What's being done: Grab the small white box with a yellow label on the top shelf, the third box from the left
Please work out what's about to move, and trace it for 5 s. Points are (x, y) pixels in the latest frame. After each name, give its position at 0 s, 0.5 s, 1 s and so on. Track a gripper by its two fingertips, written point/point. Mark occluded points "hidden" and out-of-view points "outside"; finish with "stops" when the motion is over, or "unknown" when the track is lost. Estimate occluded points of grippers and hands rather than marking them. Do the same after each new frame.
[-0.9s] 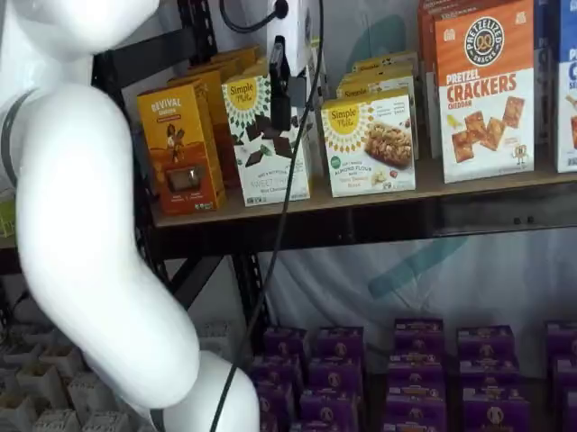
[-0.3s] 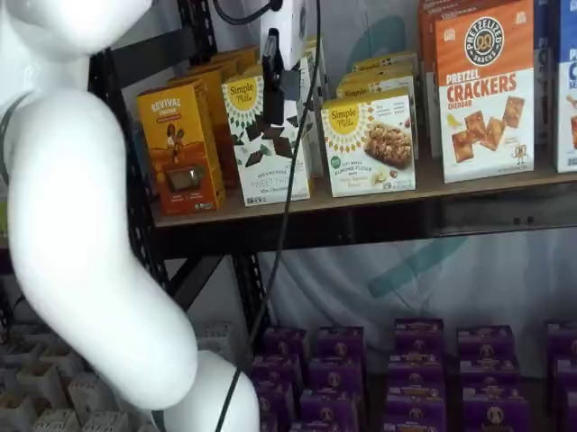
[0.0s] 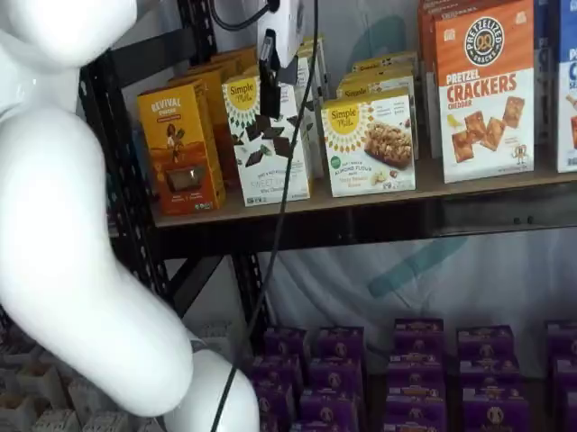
gripper: (270, 115)/(287, 85) (281, 108)/(296, 74) (299, 108)/(310, 71) (311, 108)/(321, 75) (323, 102)/(332, 75) (332, 106)/(340, 81) (336, 114)/(344, 91) (337, 125)/(344, 103) (343, 134)/(350, 112) (343, 139)/(350, 118) (343, 139)/(349, 121)

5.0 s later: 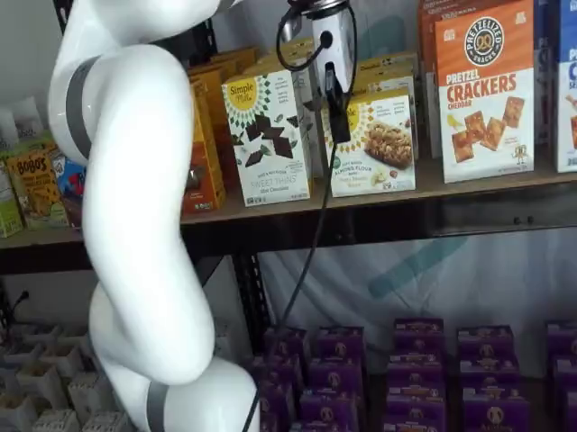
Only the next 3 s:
white and yellow almond flour bar box: (369, 143) (369, 143) (368, 143) (367, 143) (366, 143) (354, 146) (346, 150)
gripper: (343, 139)/(349, 121) (341, 137)/(346, 124) (342, 136)/(345, 126) (342, 135)/(345, 127) (340, 133)/(343, 126) (328, 136)/(331, 129) (318, 139)/(321, 133)

